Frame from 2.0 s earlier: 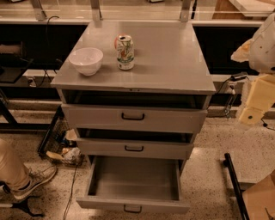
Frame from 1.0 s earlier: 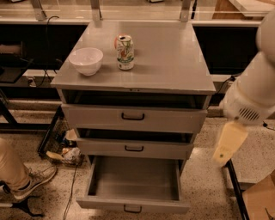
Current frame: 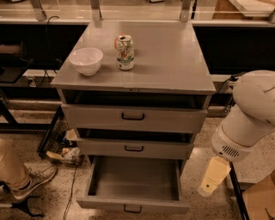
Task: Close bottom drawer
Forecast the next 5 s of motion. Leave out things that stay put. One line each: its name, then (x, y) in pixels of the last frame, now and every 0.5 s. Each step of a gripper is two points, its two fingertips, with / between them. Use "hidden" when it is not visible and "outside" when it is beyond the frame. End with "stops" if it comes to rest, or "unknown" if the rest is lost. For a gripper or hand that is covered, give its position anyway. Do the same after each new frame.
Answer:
robot gripper with yellow fingers: (205, 196)/(201, 191) (193, 202)/(191, 199) (180, 208)/(177, 205) (170, 213)/(168, 211) (168, 218)/(166, 216) (165, 218)/(163, 218) (161, 218)/(159, 218) (159, 218)/(158, 218) (163, 218)/(161, 217) (166, 217)/(164, 213) (165, 214)/(163, 210)

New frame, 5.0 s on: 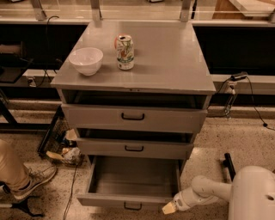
gray drawer with black handle: (134, 183) (134, 183) (134, 182) (134, 182) (134, 182) (134, 178) (135, 175) (135, 175) (135, 174) (135, 172) (135, 170)
robot gripper with yellow fingers: (165, 214)/(163, 210) (165, 214)/(163, 210) (166, 214)/(164, 210) (167, 214)/(166, 210) (168, 214)/(167, 210) (165, 210)/(164, 206) (161, 205)/(160, 201) (160, 204)/(158, 200) (156, 199)/(154, 195) (154, 196)/(153, 191) (152, 192)/(151, 188)

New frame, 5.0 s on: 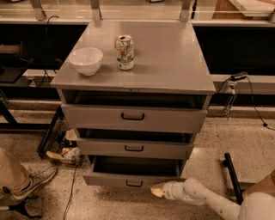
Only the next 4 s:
gray drawer with black handle: (135, 170) (135, 169) (135, 168) (135, 166) (135, 163) stops
robot gripper with yellow fingers: (152, 192)/(151, 188) (152, 189)/(151, 185) (151, 186)/(151, 183) (152, 182)/(151, 179) (155, 176)/(154, 172) stops

